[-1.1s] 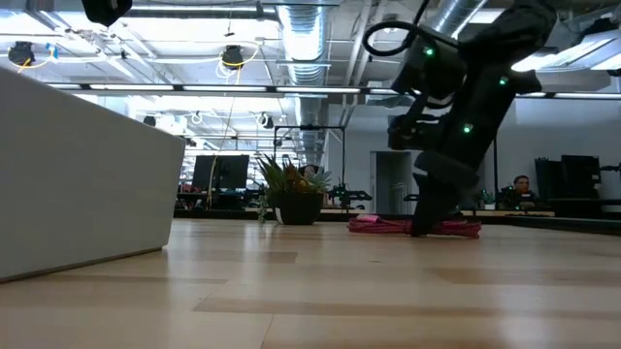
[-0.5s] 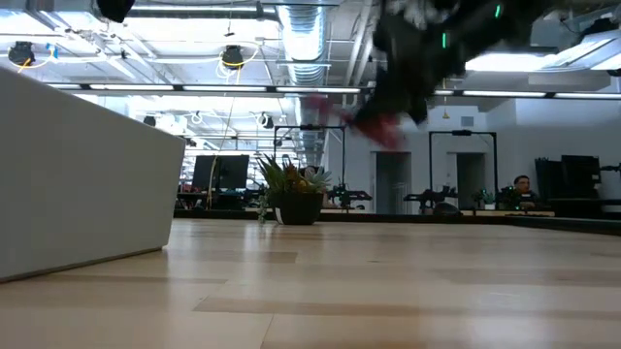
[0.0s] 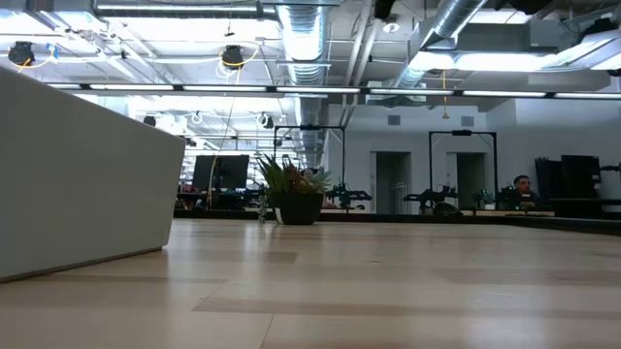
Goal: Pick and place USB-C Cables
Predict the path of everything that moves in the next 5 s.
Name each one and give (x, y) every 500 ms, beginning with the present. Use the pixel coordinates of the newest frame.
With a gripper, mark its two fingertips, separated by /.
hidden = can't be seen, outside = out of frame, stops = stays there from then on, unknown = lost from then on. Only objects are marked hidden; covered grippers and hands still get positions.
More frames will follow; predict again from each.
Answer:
coiled red USB-C cable: hidden hidden hidden (273, 7) (139, 24) (53, 68) hidden hidden hidden hidden hidden
robot's left gripper: outside outside outside outside (184, 18)/(185, 16) (41, 109)/(45, 103) (42, 65)/outside outside outside (35, 15)/outside (14, 9)/outside
robot's right gripper: outside outside outside outside (394, 12)/(392, 32) (388, 54)/(388, 69) outside/(372, 25) outside outside/(472, 7) (483, 42)/(467, 66) (489, 126)/(476, 142)

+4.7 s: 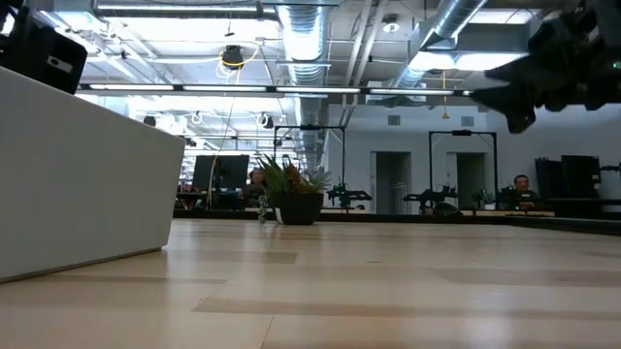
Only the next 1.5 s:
robot's right gripper: (481, 73)/(467, 96) (493, 137)/(480, 151) stops

